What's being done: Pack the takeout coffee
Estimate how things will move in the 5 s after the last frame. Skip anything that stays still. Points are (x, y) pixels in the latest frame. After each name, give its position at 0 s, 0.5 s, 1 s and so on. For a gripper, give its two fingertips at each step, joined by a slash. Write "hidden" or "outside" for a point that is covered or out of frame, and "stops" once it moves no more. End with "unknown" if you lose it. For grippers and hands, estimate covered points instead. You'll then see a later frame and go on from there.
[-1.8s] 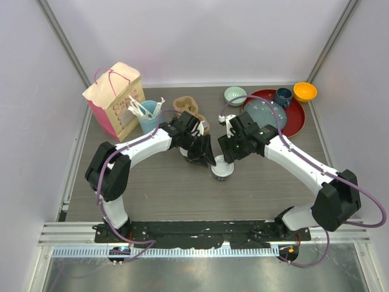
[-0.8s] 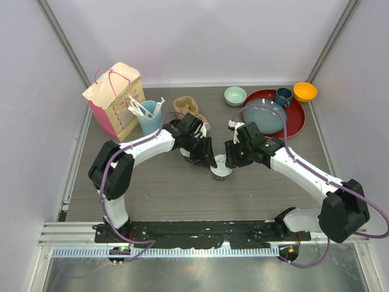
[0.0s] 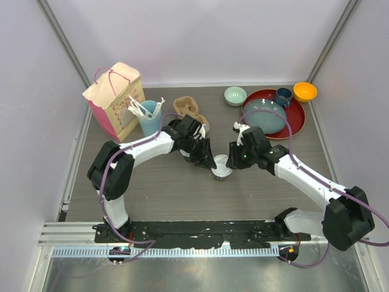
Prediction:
robot's left gripper: (212, 168)/(215, 167) (213, 168)/(216, 167) (212, 164)/(219, 162) (211, 162)/(216, 161) (213, 165)/(214, 165) (213, 164)/(216, 163) (212, 162)/(219, 159) (211, 159)/(220, 157) (205, 150)/(215, 148) (189, 135)/(197, 132) (189, 136)/(197, 134)
robot's right gripper: (228, 165)/(233, 164) (228, 166)/(232, 165) (227, 166)/(233, 165) (227, 166)/(233, 165) (227, 166)/(232, 165) (227, 166)/(232, 165) (226, 166)/(236, 164) (223, 156)/(233, 152) (217, 174)/(219, 163) (219, 178)/(221, 168) (219, 178)/(221, 169)

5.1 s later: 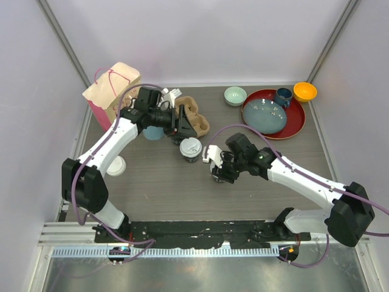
paper bag with pink handles: (114, 101) (114, 101) (114, 101) (114, 101) (114, 101) (114, 101) (114, 102) (114, 103) (108, 90) (155, 108) (170, 132)
robot's left gripper: (189, 136)/(197, 134) (172, 129)/(180, 129) (168, 131)/(176, 131) (161, 132)/(170, 134) (137, 131)/(150, 136) (98, 113)/(121, 119) (102, 103)/(119, 110) (112, 104)/(112, 104) (93, 82)/(93, 82) (126, 99)/(126, 99) (139, 140)/(139, 140)
robot's right gripper: (219, 178)/(221, 168) (224, 151)/(237, 143) (225, 165)/(237, 159) (225, 166)/(237, 160) (224, 152)/(237, 145) (214, 133)/(227, 126) (206, 126)/(217, 121) (209, 134)/(220, 128) (210, 135)/(221, 129) (216, 133)/(229, 127) (221, 130)/(235, 125)

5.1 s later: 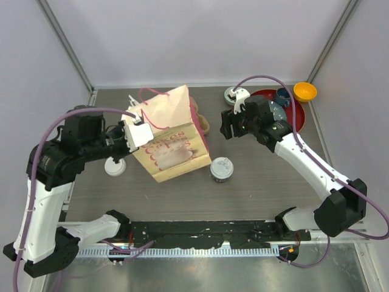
paper bag with pink handles: (170, 135) (153, 152) (137, 155) (136, 157) (135, 158) (134, 159) (134, 159) (134, 159) (134, 160) (136, 161) (137, 162)
robot's left gripper: (140, 143)/(140, 143) (131, 162)/(131, 162) (122, 168)/(122, 168) (120, 173)/(120, 173) stops
robot's right gripper: (221, 131)/(234, 125) (217, 140)/(226, 132) (194, 153)/(205, 140) (190, 141)/(204, 133) (191, 144)/(203, 139) (192, 144)/(200, 141) (199, 145)/(202, 144) (199, 146)/(203, 144) (193, 150)/(196, 140) (191, 161)/(190, 152) (191, 159)/(190, 152)

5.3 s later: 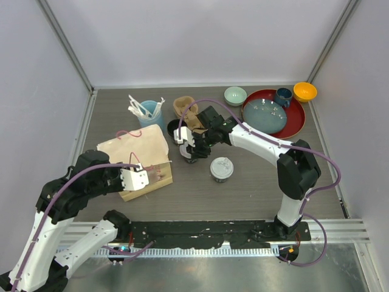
black coffee cup with white lid: (190, 150) (191, 150) (192, 149) (196, 148) (217, 145) (232, 137) (233, 128) stops
robot's right gripper: (192, 159)/(191, 153) (192, 156)/(192, 154) (193, 155)/(193, 155) (196, 154)/(196, 154) (214, 147)/(214, 147) (229, 137)/(229, 136) (228, 130)/(230, 127) (224, 129)/(232, 120) (224, 162)/(232, 156) (228, 165)/(233, 162) (231, 164)/(231, 164)

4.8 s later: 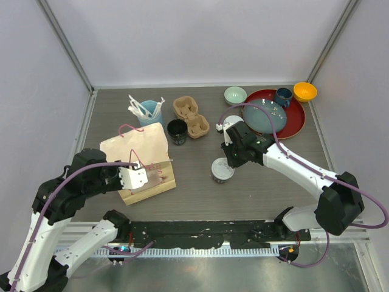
paper bag with pink handles: (139, 163) (139, 163) (143, 166) (149, 169) (153, 168) (155, 153) (158, 167) stops
black coffee cup with white lid: (222, 170) (226, 168) (239, 162) (257, 155) stops
robot's left gripper: (122, 171)/(122, 171) (122, 171)/(122, 171) (123, 172)/(123, 172) (128, 176)/(128, 176) (132, 177)/(132, 177) (137, 161)/(137, 161) (138, 165)/(141, 179) (127, 143)/(142, 169) (100, 120)/(127, 127) stops
robot's right gripper: (229, 164)/(231, 163) (233, 163)/(233, 163) (254, 155)/(254, 155) (267, 152)/(267, 152) (262, 148)/(275, 147) (262, 137)/(277, 135) (243, 128)/(257, 125) (207, 111)/(217, 109) (205, 117)/(210, 115) (203, 120)/(205, 119) (205, 120)/(205, 120)

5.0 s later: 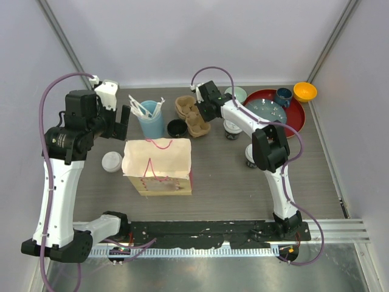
paper bag with pink handles: (158, 167) (158, 167) (158, 167) (158, 167) (158, 167) (158, 167) (158, 167) (158, 167) (158, 167) (161, 167) (210, 166)
lidless black cup: (177, 131) (178, 133) (179, 134) (183, 137) (184, 139) (178, 139) (173, 139) (172, 141) stops
robot's left gripper: (101, 120)/(126, 126) (101, 120)/(126, 127) (101, 120)/(126, 127) (101, 120)/(126, 127) (102, 120)/(127, 127) (102, 119)/(127, 126) (102, 119)/(127, 126) (102, 120)/(126, 125) (108, 134)/(125, 137) (116, 143)/(131, 146) (135, 137)/(148, 143)
robot's right gripper: (205, 120)/(205, 120) (193, 125)/(198, 120) (186, 136)/(190, 130) (190, 136)/(193, 133) (194, 135)/(195, 133) (181, 131)/(186, 125) (177, 137)/(182, 131) (183, 127)/(191, 119) (197, 124)/(214, 113) (189, 151)/(196, 147) (224, 141)/(224, 141)

